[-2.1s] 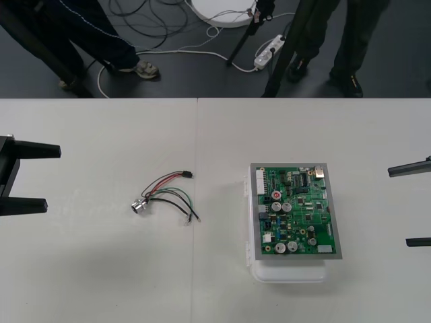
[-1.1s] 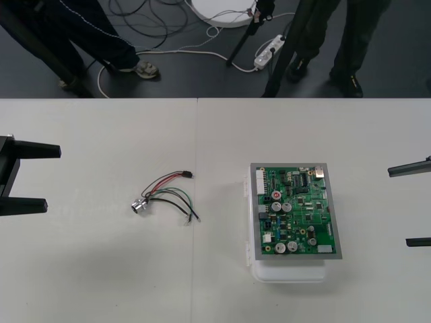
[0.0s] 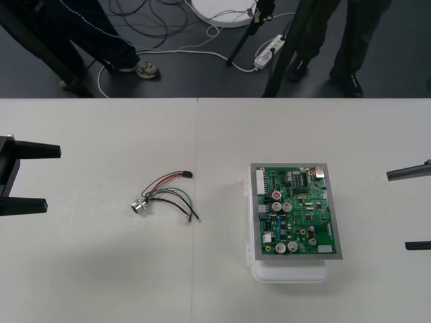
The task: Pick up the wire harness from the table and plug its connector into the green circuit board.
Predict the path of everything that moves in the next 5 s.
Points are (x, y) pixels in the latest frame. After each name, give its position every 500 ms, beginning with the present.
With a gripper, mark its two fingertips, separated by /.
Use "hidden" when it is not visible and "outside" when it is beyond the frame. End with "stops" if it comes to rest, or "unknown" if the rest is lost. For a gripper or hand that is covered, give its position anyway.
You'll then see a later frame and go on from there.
robot's left gripper: (42, 204)/(56, 156) (57, 221)/(69, 175) (78, 234)/(87, 186) (102, 244)/(107, 196) (115, 260)/(116, 214) (128, 255)/(118, 215) (137, 242)/(124, 204) (147, 224)/(129, 192) (142, 222)/(124, 192) (142, 222)/(124, 194) (146, 222)/(128, 195)
robot's right gripper: (401, 240)/(386, 180) (400, 248)/(384, 189) (400, 238)/(387, 178) (414, 231)/(396, 172) (391, 240)/(381, 184) (374, 234)/(366, 178) (386, 236)/(372, 179) (383, 234)/(372, 178) (376, 231)/(367, 175) (372, 225)/(365, 171) (369, 227)/(362, 173)

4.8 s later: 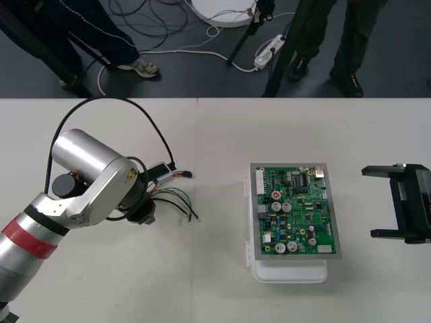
wire harness: (164, 196) (164, 196) (164, 196) (164, 196) (164, 194) (165, 191) (168, 180) (172, 168) (181, 154) (191, 139) (201, 123)
robot's left gripper: (146, 222)/(128, 194) (145, 224)/(127, 197) (144, 222)/(126, 195) (144, 220)/(128, 196) (140, 214)/(133, 204) (140, 214)/(134, 203) (142, 208)/(136, 198) (147, 192)/(140, 182) (143, 176)/(135, 167) (150, 160)/(142, 150) (171, 155)/(164, 144)
robot's right gripper: (371, 226)/(364, 171) (366, 226)/(359, 172) (363, 225)/(357, 172) (363, 225)/(356, 172) (362, 226)/(355, 173) stops

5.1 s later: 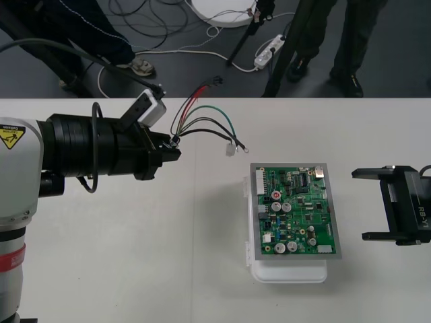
wire harness: (203, 120) (221, 126) (232, 138) (236, 139) (236, 143) (233, 141) (229, 136) (227, 131) (228, 126) (233, 123) (235, 124)
robot's left gripper: (175, 157)/(168, 145) (195, 164)/(189, 150) (206, 164)/(202, 148) (208, 162)/(203, 145) (208, 161)/(204, 144) (205, 159)/(201, 142) (200, 154)/(195, 137) (199, 149)/(194, 133) (201, 146)/(195, 130) (206, 145)/(200, 129) (208, 146)/(202, 130)
robot's right gripper: (363, 229)/(354, 174) (363, 228)/(354, 174) (364, 228)/(353, 175) (363, 229)/(352, 175) (364, 232)/(346, 177) (351, 213)/(333, 158) (351, 193)/(339, 140) (316, 165)/(322, 121) (297, 140)/(309, 114) (297, 128)/(308, 112) (276, 117)/(293, 98)

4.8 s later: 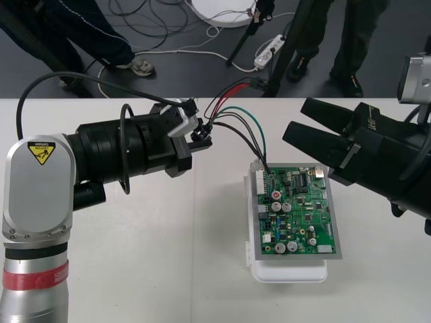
wire harness: (234, 124) (236, 125) (237, 125) (237, 125) (238, 126) (238, 126) (239, 125) (239, 124) (239, 128) (239, 133) (261, 142)
robot's left gripper: (206, 145)/(200, 129) (208, 146)/(202, 130) (209, 147)/(203, 131) (209, 147)/(203, 131) (209, 147)/(203, 131) (209, 147)/(203, 131) (210, 149)/(204, 133) (211, 149)/(205, 133) (217, 163)/(199, 119) (219, 162)/(202, 118) (210, 172)/(197, 124)
robot's right gripper: (286, 125)/(300, 102) (259, 108)/(281, 94) (250, 98)/(274, 87) (244, 87)/(270, 79) (245, 88)/(271, 81) (251, 88)/(265, 84) (257, 86)/(259, 85) (257, 86)/(259, 85) (257, 86)/(259, 85) (252, 91)/(255, 90) (283, 100)/(284, 97)

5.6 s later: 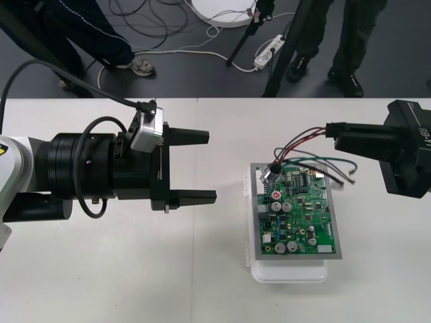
wire harness: (306, 157) (298, 168) (278, 170) (262, 174) (252, 180) (244, 178) (231, 177) (225, 177) stops
robot's left gripper: (212, 199)/(207, 146) (215, 193)/(212, 139) (219, 203)/(224, 141) (223, 200)/(228, 132) (226, 200)/(230, 132) (230, 200)/(234, 132) (231, 199)/(235, 131) (232, 199)/(235, 131) (233, 182)/(235, 145) (235, 166)/(235, 164) (235, 166)/(235, 164)
robot's right gripper: (337, 136)/(336, 132) (340, 151)/(339, 146) (314, 154)/(314, 148) (295, 161)/(296, 155) (281, 170)/(282, 163) (268, 164)/(269, 158) (254, 165)/(255, 159) (246, 166)/(246, 160) (245, 167)/(246, 161) (248, 163)/(248, 158) (249, 173)/(254, 139)

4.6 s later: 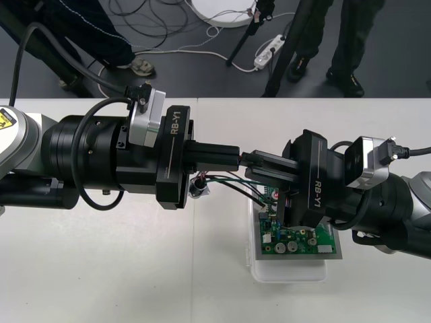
wire harness: (226, 176) (226, 176) (223, 180) (219, 184) (210, 192) (194, 205) (197, 216) (205, 227) (212, 236) (216, 235) (218, 230)
robot's left gripper: (235, 166)/(235, 164) (235, 166)/(235, 164) (235, 166)/(235, 164) (228, 172)/(228, 170) (208, 178)/(208, 177) (189, 195)/(189, 194) (190, 213)/(190, 212) (203, 228)/(204, 226) (217, 234)/(217, 233) (226, 233)/(226, 231) (232, 225)/(232, 224)
robot's right gripper: (248, 163)/(249, 157) (248, 179)/(255, 133) (252, 189)/(261, 121) (275, 186)/(282, 115) (312, 199)/(306, 131) (330, 210)/(320, 154) (345, 231)/(336, 181) (379, 243)/(365, 195) (376, 252)/(366, 206) (362, 249)/(352, 205) (356, 235)/(347, 192)

